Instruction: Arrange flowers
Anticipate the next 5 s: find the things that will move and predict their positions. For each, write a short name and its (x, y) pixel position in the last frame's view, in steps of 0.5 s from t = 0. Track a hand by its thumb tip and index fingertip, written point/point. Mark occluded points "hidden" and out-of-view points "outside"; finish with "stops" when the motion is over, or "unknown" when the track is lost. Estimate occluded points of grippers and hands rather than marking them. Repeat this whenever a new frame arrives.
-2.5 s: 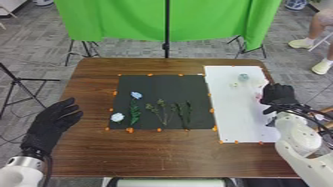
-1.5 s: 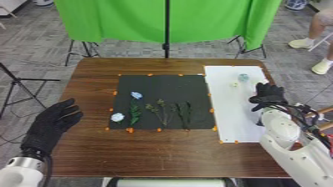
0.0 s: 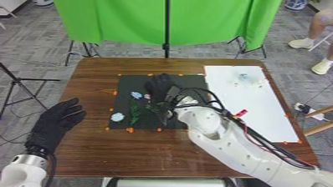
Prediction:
small white flower with yellow-green centre: (235, 85) (235, 85) (235, 85) (235, 85) hidden (235, 85) (235, 85) (233, 83) (203, 87) (180, 92) (173, 95)
right hand: (149, 98)/(146, 88) (150, 102)/(146, 91) (150, 102)/(146, 90) (153, 96)/(148, 84) (189, 85)/(188, 68) (228, 85)/(231, 68) (236, 90)/(239, 78) (230, 88)/(233, 79) (202, 90)/(203, 82) (181, 95)/(179, 86) (174, 98)/(172, 88)

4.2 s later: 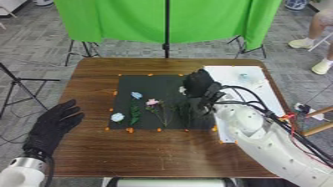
small white flower with yellow-green centre: (184, 90) (177, 93) (170, 97) (170, 99) (170, 100) (170, 98) (171, 98) (171, 98) (169, 100) stops
right hand: (185, 93)/(184, 85) (178, 96)/(176, 87) (171, 99)/(169, 89) (170, 100)/(168, 89) (169, 100)/(168, 88) (169, 100)/(167, 87) (175, 96)/(171, 82) (178, 101)/(176, 89) (174, 104)/(172, 93) (175, 99)/(172, 88) (207, 86)/(209, 70)

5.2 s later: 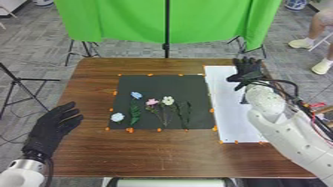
large ruffled white flower: hidden (259, 83) (252, 82) (222, 79) (193, 89) (188, 90) (186, 93) stops
round blue-green flower: hidden (243, 77) (243, 77) hidden (243, 77) (243, 77) (243, 77) (243, 77) (243, 77) (242, 78) (230, 85)
right hand: (227, 79)/(234, 61) (251, 84)/(259, 70) (243, 85)/(247, 76) (216, 80)/(218, 71) (188, 90)/(187, 79) (184, 92)/(182, 81) (180, 96)/(180, 84) (191, 87)/(193, 73) (221, 79)/(222, 63) (238, 82)/(239, 70) (227, 88)/(228, 79)

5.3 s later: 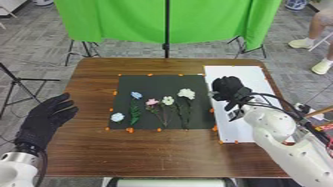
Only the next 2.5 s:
round blue-green flower: (213, 95) (201, 106) (198, 113) (196, 117) stops
right hand: (213, 97)/(213, 88) (200, 110)/(200, 100) (197, 109)/(198, 99) (201, 102)/(201, 90) (227, 83)/(229, 72) (235, 90)/(240, 81)

